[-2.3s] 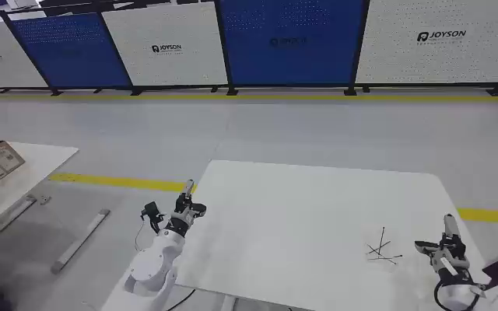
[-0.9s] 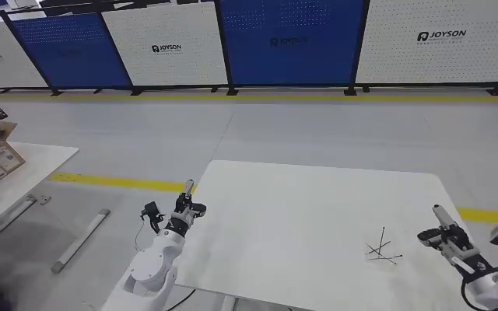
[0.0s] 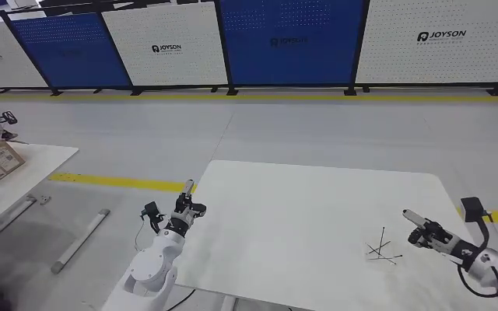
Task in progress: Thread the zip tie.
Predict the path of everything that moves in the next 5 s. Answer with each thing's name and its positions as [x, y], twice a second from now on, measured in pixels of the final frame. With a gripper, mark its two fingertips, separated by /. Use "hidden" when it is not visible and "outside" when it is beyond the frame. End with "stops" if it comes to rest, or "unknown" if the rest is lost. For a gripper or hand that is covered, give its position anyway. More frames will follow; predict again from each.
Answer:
robot's right gripper: [405, 211]/[411, 233] [405, 238]/[418, 247] [405, 236]/[418, 245] [397, 241]/[419, 249] [392, 247]/[416, 255] [385, 247]/[410, 262] [387, 243]/[411, 261] [391, 250]/[403, 260] [392, 250]/[403, 260] [393, 250]/[403, 259] [395, 253]/[400, 257]

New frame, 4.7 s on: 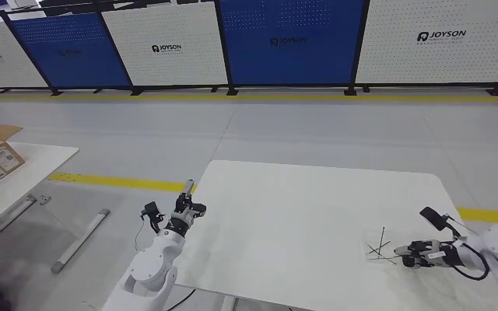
black zip tie: [385, 258] [387, 258] [389, 257] [389, 251] [381, 235] [365, 231] [340, 225] [316, 220] [308, 211] [308, 204] [303, 206]
robot's right gripper: [393, 251]/[403, 259] [398, 254]/[398, 254] [404, 248]/[404, 248] [406, 253]/[406, 253] [397, 230]/[397, 230] [384, 231]/[385, 231] [329, 215]/[329, 216] [318, 216]/[318, 216] [319, 205]/[319, 204] [322, 203]/[322, 203] [309, 207]/[309, 207]

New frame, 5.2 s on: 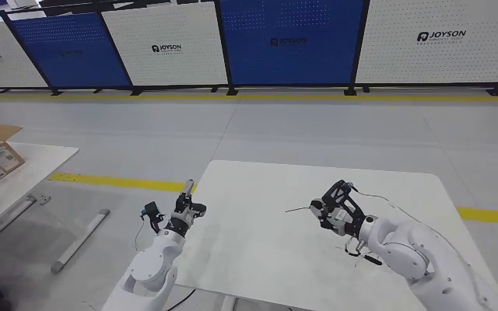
black zip tie: [300, 208] [300, 208] [296, 205] [277, 204] [275, 205] [271, 206] [267, 206] [263, 207] stops
robot's left gripper: [200, 205]/[190, 179] [216, 215]/[217, 183] [222, 216]/[223, 184] [239, 222]/[238, 188] [245, 228]/[245, 193] [251, 232]/[250, 196] [261, 232]/[253, 192] [264, 227]/[250, 186] [263, 226]/[250, 185] [263, 224]/[249, 185] [262, 209]/[260, 200]
robot's right gripper: [309, 206]/[309, 206] [309, 206]/[309, 206] [308, 198]/[308, 197] [283, 202]/[284, 201] [278, 203]/[278, 203] [271, 202]/[272, 201] [266, 206]/[267, 205] stops

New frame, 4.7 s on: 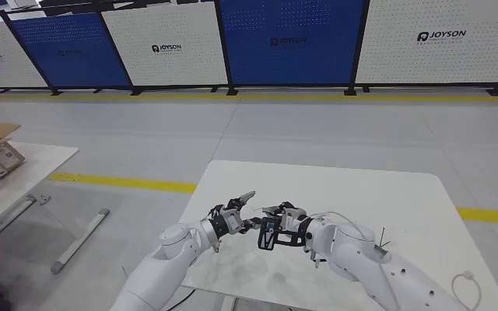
black zip tie: [262, 208] [262, 208] [262, 209] [261, 209] [258, 207] [255, 206] [252, 205] [253, 207] [255, 209] [257, 211] [260, 211]
robot's left gripper: [263, 222]/[252, 189] [262, 205]/[262, 205] [263, 209]/[263, 208] [263, 209]/[263, 208] [255, 201]/[255, 200] [251, 199]/[251, 199] [249, 197]/[249, 197] [252, 202]/[252, 202] [252, 202]/[252, 202] [255, 206]/[255, 206] [259, 205]/[259, 205]
robot's right gripper: [265, 208]/[265, 208] [265, 208]/[265, 208] [265, 209]/[265, 208] [267, 211]/[267, 210] [274, 230]/[289, 191] [279, 234]/[305, 193] [269, 235]/[293, 204] [273, 225]/[289, 212] [285, 218]/[296, 216] [291, 219]/[300, 223] [279, 220]/[291, 225]

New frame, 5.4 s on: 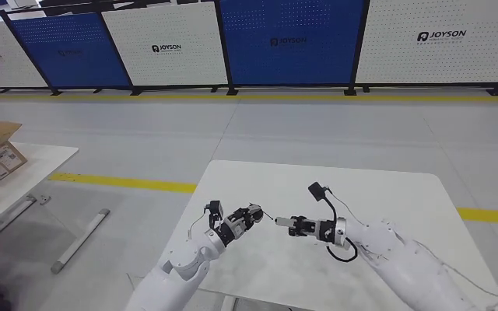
robot's left gripper: [260, 205]/[260, 205] [261, 202]/[261, 202] [265, 205]/[265, 205] [267, 208]/[267, 207] [267, 208]/[267, 207] [269, 218]/[267, 205] [271, 212]/[271, 212] [270, 211]/[270, 211] [257, 206]/[257, 205] [257, 206]/[257, 206] [268, 214]/[268, 214]
robot's right gripper: [276, 220]/[288, 225] [274, 217]/[286, 224] [276, 217]/[285, 224] [274, 218]/[279, 222] [276, 220]/[276, 220] [277, 222]/[277, 222] [277, 222]/[277, 222] [277, 222]/[278, 223] [304, 213]/[306, 223] stops

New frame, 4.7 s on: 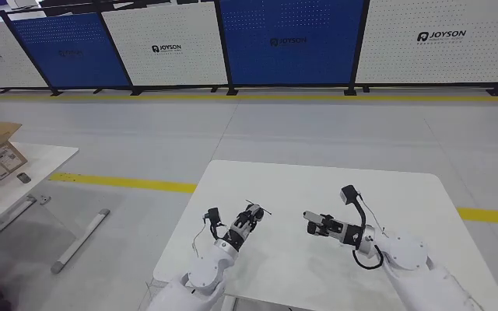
black zip tie: [259, 207] [262, 219] [259, 211] [255, 204] [260, 212] [261, 211] [265, 212] [271, 215] [274, 217] stops
robot's left gripper: [259, 204]/[259, 204] [263, 216]/[263, 216] [262, 204]/[262, 204] [253, 199]/[253, 199] [261, 206]/[261, 206] [260, 213]/[260, 213] [263, 202]/[263, 202] [270, 210]/[270, 209] [275, 213]/[275, 213] [274, 217]/[274, 217] [274, 217]/[274, 217]
robot's right gripper: [304, 213]/[307, 223] [304, 213]/[307, 223] [304, 213]/[307, 223] [304, 213]/[307, 223] [304, 213]/[307, 223] [304, 213]/[307, 223] [304, 213]/[307, 223] [304, 213]/[307, 223] [304, 213]/[307, 223] [304, 213]/[307, 223] [315, 215]/[331, 220]

